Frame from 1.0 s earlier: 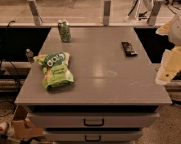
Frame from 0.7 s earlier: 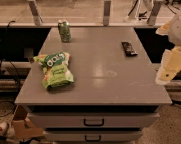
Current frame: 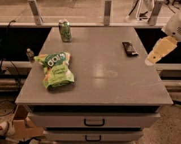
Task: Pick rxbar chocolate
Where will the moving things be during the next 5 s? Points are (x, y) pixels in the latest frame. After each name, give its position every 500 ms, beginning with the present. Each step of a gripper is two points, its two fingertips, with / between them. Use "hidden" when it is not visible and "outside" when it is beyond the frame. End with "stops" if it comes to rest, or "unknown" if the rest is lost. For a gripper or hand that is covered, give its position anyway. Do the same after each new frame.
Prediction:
black rxbar chocolate bar: (130, 49) (130, 49) (130, 49) (130, 49) (130, 49) (130, 49) (130, 49) (129, 49) (126, 50) (123, 47) (121, 43)
robot gripper: (148, 64)/(163, 30) (138, 57)/(159, 32) (131, 54)/(156, 35) (124, 54)/(153, 39) (118, 53)/(149, 43) (113, 53)/(144, 46) (113, 53)/(140, 48) (115, 52)/(135, 49) (120, 51)/(130, 48) (118, 47)/(128, 45) (116, 44)/(125, 41)

